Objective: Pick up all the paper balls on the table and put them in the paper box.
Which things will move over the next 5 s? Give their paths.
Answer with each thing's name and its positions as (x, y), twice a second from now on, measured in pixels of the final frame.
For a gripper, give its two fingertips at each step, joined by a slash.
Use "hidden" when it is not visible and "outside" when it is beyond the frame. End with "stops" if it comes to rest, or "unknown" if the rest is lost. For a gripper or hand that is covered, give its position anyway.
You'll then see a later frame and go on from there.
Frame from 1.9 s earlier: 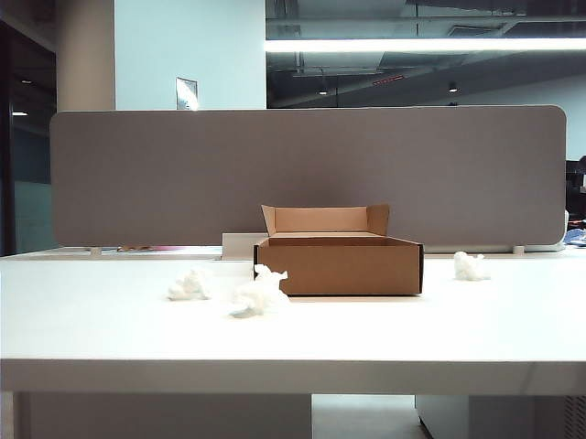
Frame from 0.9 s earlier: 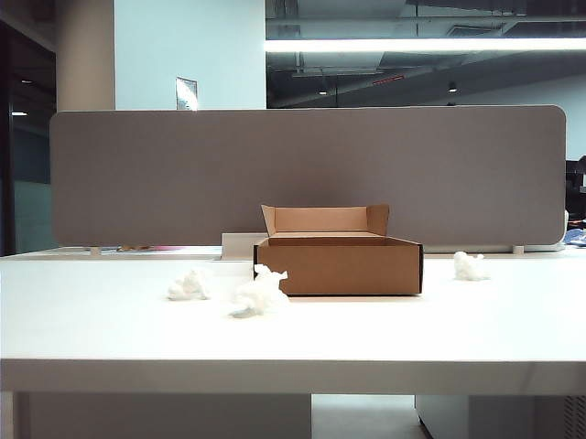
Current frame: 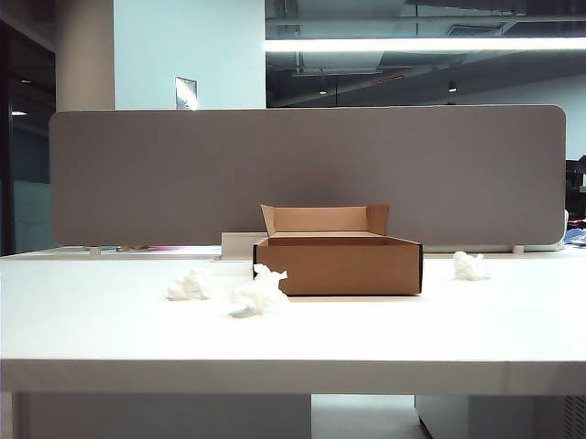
white crumpled paper ball: (189, 286) (189, 286) (189, 286) (189, 286) (189, 286) (189, 286) (189, 286) (189, 286) (192, 279) (249, 203) hidden
robot's left gripper: outside outside (25, 79)/(27, 78) (100, 130)/(102, 129) (150, 181)/(162, 177) (153, 215)/(178, 209) (164, 258)/(205, 249) (169, 278)/(213, 275) (185, 289)/(192, 289) (227, 206)/(233, 206) (293, 221)/(322, 221)
robot's right gripper: outside outside outside outside outside outside (493, 129)/(496, 131) (476, 136)/(478, 138) stops

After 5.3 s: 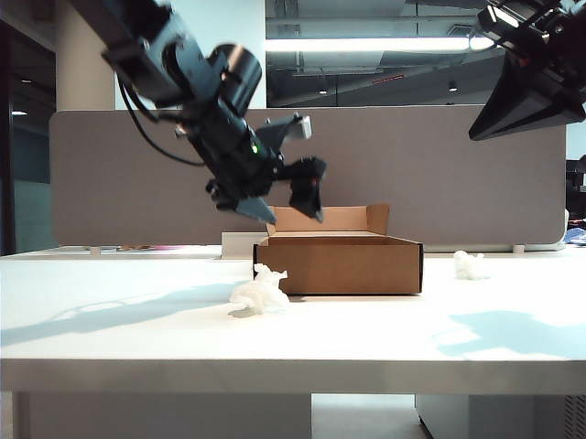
white crumpled paper ball: (260, 291) (260, 291) (260, 292) (270, 259) (294, 195) hidden hidden hidden hidden hidden hidden
robot's left gripper: (277, 221)/(324, 220) (232, 246)/(283, 246) (246, 301)/(297, 295) (266, 298)/(270, 298) (301, 197)/(305, 197) (302, 227)/(333, 227) (306, 205)/(335, 200) (303, 196)/(332, 190) (302, 198)/(331, 192) stops
robot's right gripper: (471, 136)/(474, 137) (473, 140)/(475, 141) (462, 117)/(465, 117) (471, 135)/(474, 135) (495, 218)/(498, 219) (487, 228)/(497, 228) (458, 238)/(498, 241) (458, 277)/(491, 276) (468, 235)/(470, 235) (428, 209)/(466, 209) (432, 255)/(479, 252)

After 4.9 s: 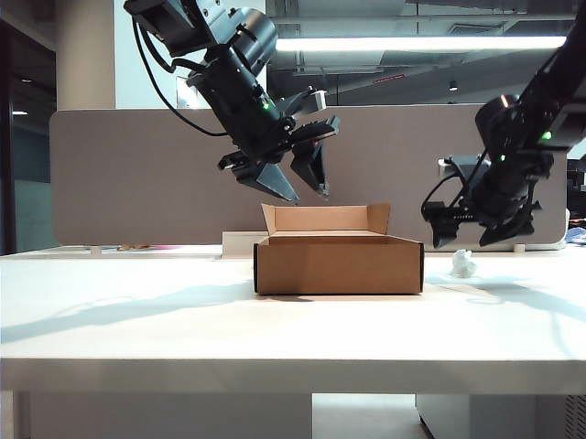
white crumpled paper ball: (462, 263) (460, 263) (460, 250) (411, 184) (355, 220) hidden hidden hidden hidden hidden hidden
robot's left gripper: (300, 202)/(329, 196) (300, 202)/(328, 196) (294, 202)/(323, 199) (275, 207)/(303, 205) (216, 116)/(223, 115) (152, 66)/(155, 65) (113, 111)/(115, 110) (93, 141)/(96, 140) (99, 149)/(101, 148) (101, 147)/(103, 147) (107, 145)/(109, 145)
robot's right gripper: (433, 247)/(479, 244) (444, 258)/(464, 256) (449, 246)/(451, 246) (405, 172)/(408, 173) (343, 191)/(365, 195) (360, 191)/(368, 193) (375, 154)/(377, 155) (398, 72)/(400, 73) (507, 23)/(510, 24) outside outside

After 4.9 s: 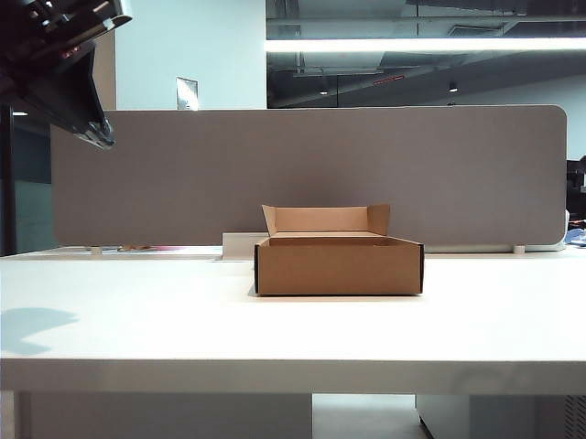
robot's left gripper: (107, 146)/(109, 145) (104, 138)/(105, 138) (92, 99)/(94, 99) (76, 71)/(78, 70) (72, 70)/(74, 69) (76, 65)/(78, 64) (76, 65)/(78, 64) (76, 65)/(78, 64) (70, 128)/(72, 127) (23, 102)/(25, 102) outside

